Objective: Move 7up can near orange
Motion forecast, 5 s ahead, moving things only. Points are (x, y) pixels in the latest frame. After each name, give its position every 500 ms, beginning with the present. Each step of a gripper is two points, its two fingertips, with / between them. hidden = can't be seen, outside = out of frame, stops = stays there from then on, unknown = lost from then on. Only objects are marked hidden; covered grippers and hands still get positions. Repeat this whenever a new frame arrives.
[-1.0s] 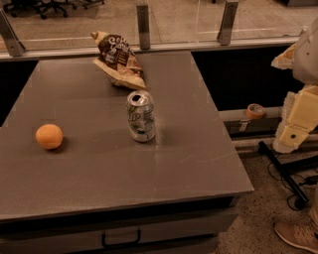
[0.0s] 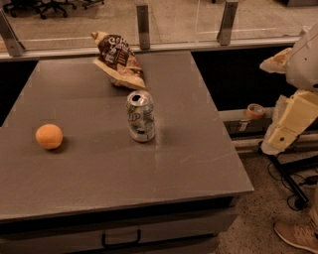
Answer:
silver and green 7up can: (141, 117) (141, 117) (141, 117) (141, 117) (141, 117) (141, 117) (128, 114) (107, 112) (82, 114) (72, 116) (68, 119)
robot gripper with yellow fingers: (261, 66)/(266, 149) (226, 89)/(231, 164) (201, 95)/(203, 164) (184, 95)/(183, 158) (167, 95)/(162, 150) (149, 100)/(142, 140) (129, 103)/(122, 132) (108, 103)/(101, 129) (83, 105)/(77, 130) (73, 107)/(66, 133) (70, 109)/(63, 137)

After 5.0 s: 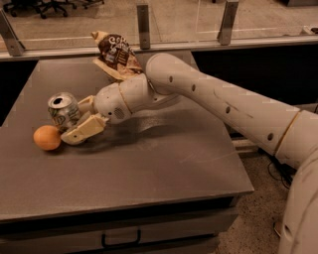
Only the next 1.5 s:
robot gripper with yellow fingers: (70, 109)/(63, 137) (87, 96)/(82, 145) (126, 66)/(111, 126) (155, 44)/(131, 109)

